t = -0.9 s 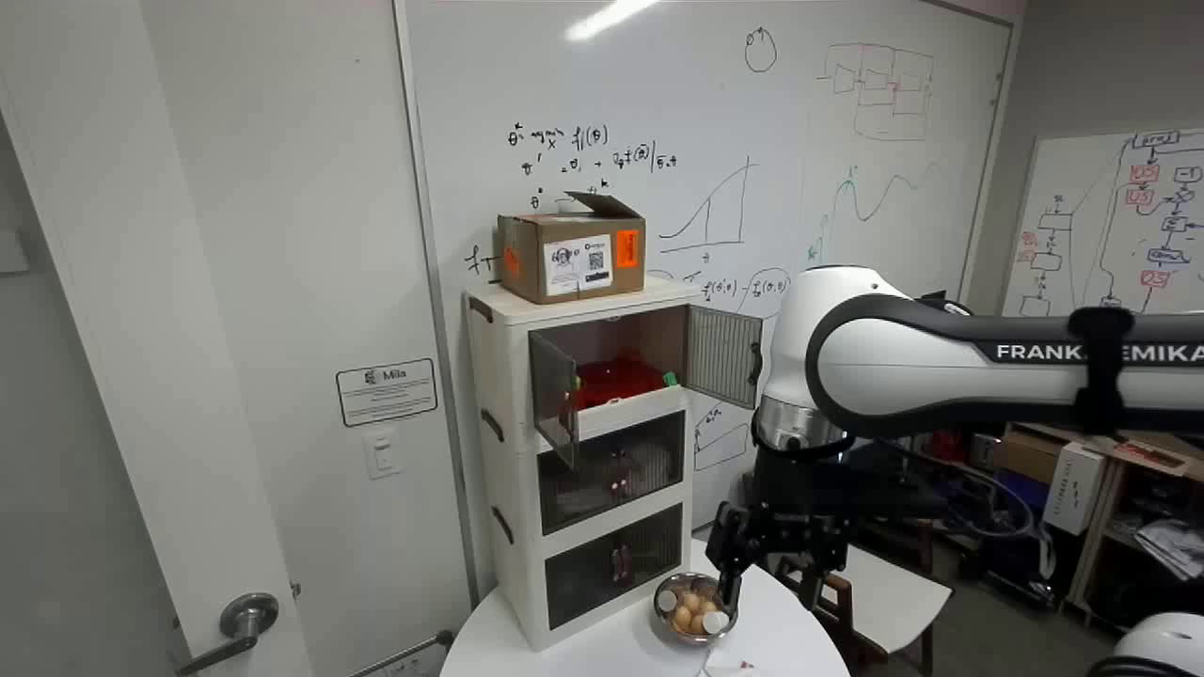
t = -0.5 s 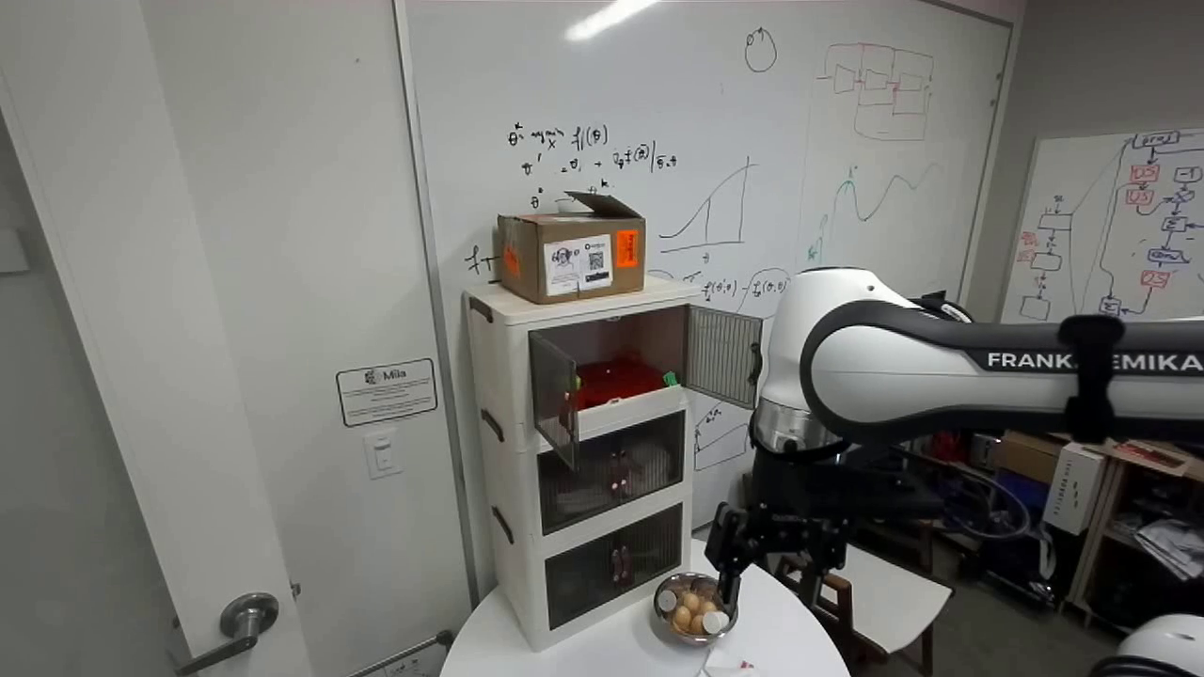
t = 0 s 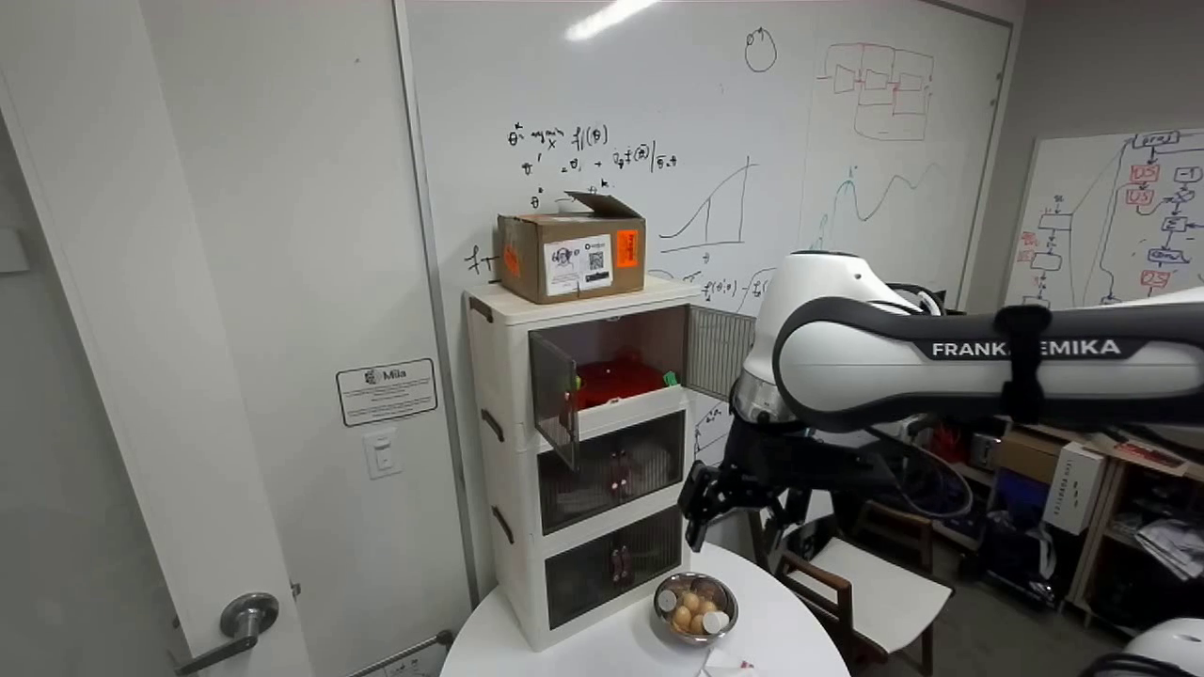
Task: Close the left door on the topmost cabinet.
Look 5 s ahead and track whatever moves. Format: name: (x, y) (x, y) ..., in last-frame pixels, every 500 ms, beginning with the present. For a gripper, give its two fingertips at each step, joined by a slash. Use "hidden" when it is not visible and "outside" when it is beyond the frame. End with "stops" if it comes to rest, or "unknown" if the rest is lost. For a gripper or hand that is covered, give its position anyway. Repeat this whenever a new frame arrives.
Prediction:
translucent cabinet door: (553, 399) (553, 399) (553, 399) (553, 399) (557, 397) (566, 394) (574, 387) (579, 381) (579, 377) stops
gripper: (763, 548)/(696, 546) (726, 475)/(666, 473) (674, 412)/(620, 413) (629, 383)/(580, 390) (602, 357)/(553, 363) (619, 345)/(573, 358) (650, 337)/(604, 351) (640, 346)/(592, 355) (621, 359)/(575, 357) (608, 361)/(565, 358) (598, 352)/(555, 351)

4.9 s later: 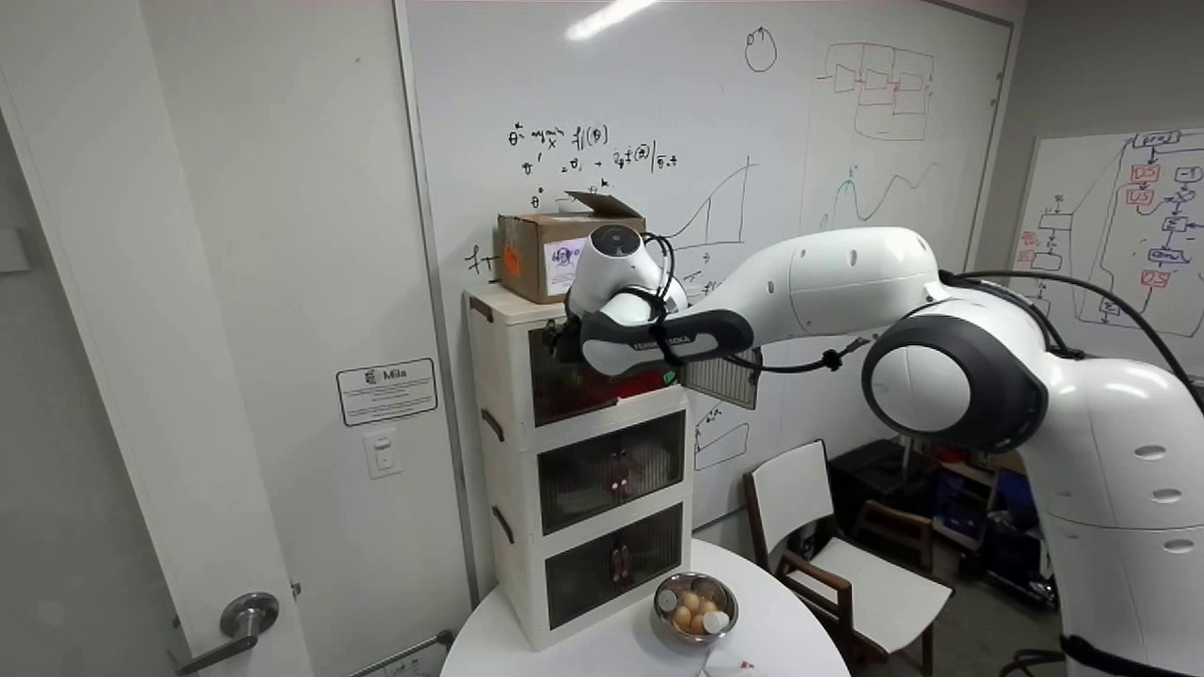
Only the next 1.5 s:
gripper: (599, 354)/(557, 352) (594, 353)/(552, 353) (590, 363)/(547, 362) (662, 383)/(615, 389)

